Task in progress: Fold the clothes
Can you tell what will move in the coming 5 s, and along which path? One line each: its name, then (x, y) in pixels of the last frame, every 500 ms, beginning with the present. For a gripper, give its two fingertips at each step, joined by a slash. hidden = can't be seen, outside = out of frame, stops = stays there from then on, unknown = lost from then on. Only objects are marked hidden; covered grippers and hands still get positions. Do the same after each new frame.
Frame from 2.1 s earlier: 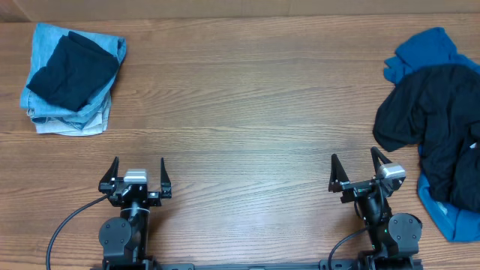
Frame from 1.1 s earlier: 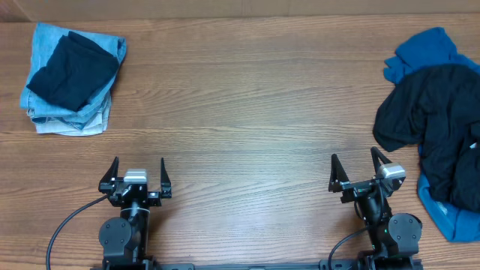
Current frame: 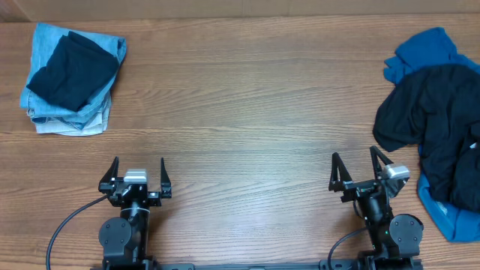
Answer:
black T-shirt: (443, 126) (443, 126) (443, 126) (443, 126) (443, 126) (442, 125) (442, 121) (424, 94) (348, 98) (289, 101) (271, 103)
robot's right gripper: (335, 153)/(373, 147) (391, 145)/(441, 144) (456, 72)/outside outside outside outside outside (412, 24)/(412, 24) (297, 42)/(297, 42) (208, 86)/(208, 86) (180, 91)/(204, 68)

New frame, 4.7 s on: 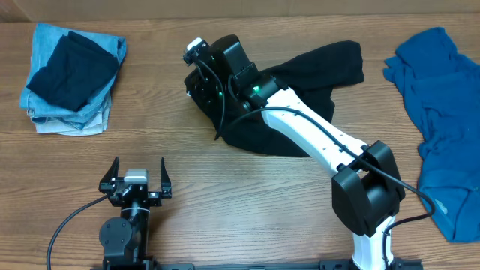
robot's left gripper: (118, 160)/(160, 159) (118, 160)/(160, 159) (123, 153)/(166, 156) (165, 121)/(203, 135) (282, 116)/(307, 142) (282, 125)/(295, 146) (285, 116)/(288, 121) (298, 133)/(311, 154) (303, 134)/(304, 137) (297, 133)/(298, 133) (273, 134)/(273, 134)
robot's right gripper: (196, 86)/(196, 86) (191, 88)/(216, 67) (345, 54)/(380, 62) (348, 56)/(384, 64) (348, 57)/(384, 64) (349, 58)/(385, 65) (349, 62)/(386, 69) (351, 66)/(387, 73) (352, 64)/(389, 72) stops

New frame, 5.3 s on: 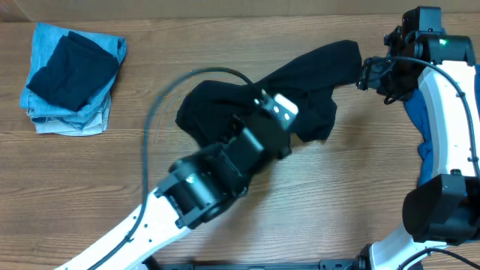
black T-shirt: (269, 101) (268, 90) (267, 86) (264, 81) (261, 78) stops
robot's left gripper: (260, 116)/(260, 116) (240, 50)/(240, 50) (238, 30)/(238, 30) (236, 20)/(236, 20) outside outside outside stops
robot's right gripper: (359, 85)/(384, 91) (331, 108)/(357, 113) (312, 127)/(338, 127) (304, 122)/(332, 120) (282, 118)/(313, 116) (270, 122)/(301, 127) (295, 114)/(324, 124) (304, 126)/(318, 132) (302, 127)/(324, 136) (297, 126)/(309, 132) (296, 136)/(311, 142)

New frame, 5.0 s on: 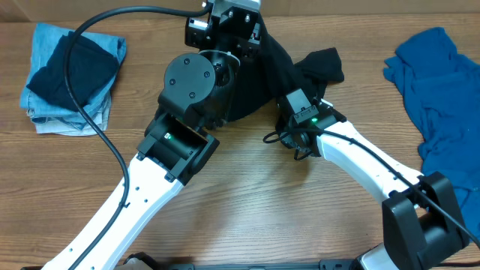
black T-shirt: (259, 77) (259, 77) (259, 77) (259, 77) (258, 87) (247, 69) (252, 64) (258, 60) (264, 56) (260, 57) (240, 92)
robot's right gripper: (296, 135)/(311, 142) (291, 125)/(304, 131) (300, 125)/(304, 126) (319, 124)/(319, 124) (363, 74)/(363, 74) (370, 37)/(370, 37) outside outside outside (432, 11)/(432, 11) (421, 18)/(422, 18)

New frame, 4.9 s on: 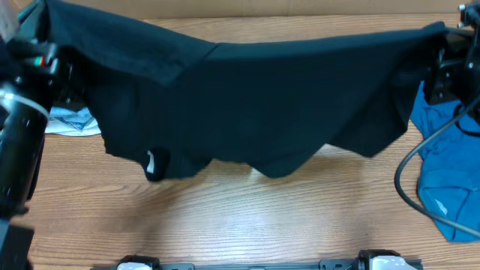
black T-shirt: (236, 97) (251, 54) (230, 12) (235, 41) (241, 56) (246, 72) (248, 84) (249, 91) (249, 93) stops
robot's left gripper: (44, 4)/(44, 4) outside outside (106, 6)/(106, 6) (120, 58)/(120, 58) (144, 87)/(144, 87) (166, 139)/(166, 139) (162, 156)/(162, 156) (149, 176)/(174, 172) (136, 132)/(172, 125) (168, 78)/(168, 78)
robot's right gripper: (424, 26)/(424, 26) outside outside (345, 33)/(345, 33) (348, 77)/(348, 77) (345, 110)/(346, 110) (345, 131)/(345, 131) (345, 148)/(345, 148) (334, 152)/(358, 154) (334, 130)/(365, 132) (345, 95)/(345, 95)

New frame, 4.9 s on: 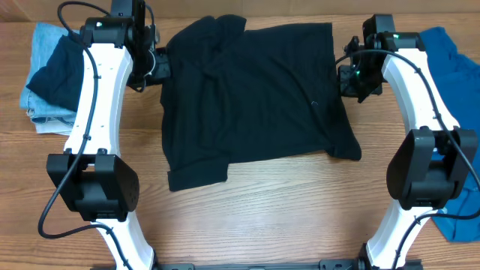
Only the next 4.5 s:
robot's left gripper: (163, 79)/(163, 79) (185, 106)/(185, 106) (175, 115)/(175, 115) (167, 118)/(167, 118) (170, 88)/(170, 88) (163, 83)/(165, 83) (162, 84)/(166, 84) (196, 27)/(196, 27) (206, 27)/(206, 27) (206, 32)/(206, 32)
robot's right gripper: (345, 95)/(345, 95) (341, 109)/(341, 109) (342, 119)/(342, 119) (360, 115)/(360, 115) (364, 104)/(372, 104) (358, 118)/(384, 125) (368, 101)/(382, 105) (363, 22)/(363, 22) (314, 38)/(314, 38) (316, 47)/(316, 47)

